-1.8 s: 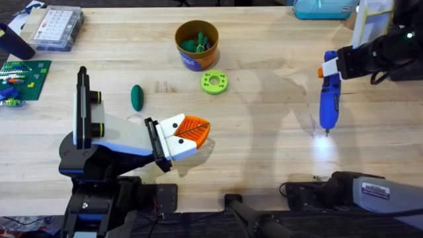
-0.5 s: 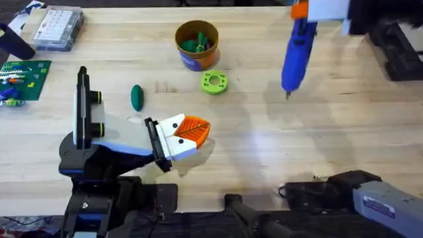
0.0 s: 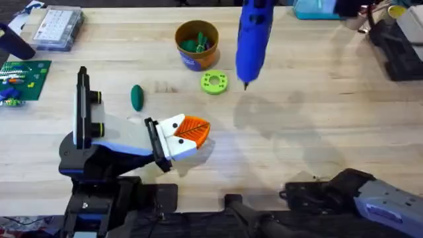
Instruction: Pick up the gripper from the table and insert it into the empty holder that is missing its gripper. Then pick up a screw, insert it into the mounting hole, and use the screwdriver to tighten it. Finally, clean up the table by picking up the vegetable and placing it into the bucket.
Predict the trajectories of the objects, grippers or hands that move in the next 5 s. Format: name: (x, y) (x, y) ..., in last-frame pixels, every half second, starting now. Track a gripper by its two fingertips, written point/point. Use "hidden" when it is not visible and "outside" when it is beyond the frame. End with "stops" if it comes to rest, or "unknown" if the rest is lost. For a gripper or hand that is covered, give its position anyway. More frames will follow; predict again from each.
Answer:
blue electric screwdriver: (255, 24) (256, 13) (205, 28) (153, 42) (140, 52) (145, 54) (142, 57) (139, 59) (139, 60) (139, 62) (137, 63)
robot's right gripper: outside outside outside (89, 40)/(89, 37) (113, 41)/(114, 39) (116, 40)/(117, 38) (112, 44)/(113, 42) (113, 46)/(113, 44) (113, 46)/(114, 45) (114, 50)/(114, 48) (114, 52)/(115, 50)

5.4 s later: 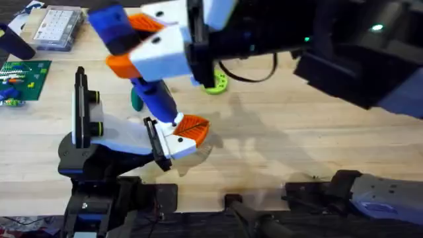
blue electric screwdriver: (134, 63) (136, 22) (220, 32) (264, 28) (266, 39) (265, 40) (264, 38) (263, 37) (263, 36) hidden hidden
robot's right gripper: (105, 46)/(105, 44) outside (202, 12)/(203, 11) (255, 9)/(256, 8) (248, 42)/(248, 41) (248, 44)/(248, 42) (248, 50)/(248, 22) stops

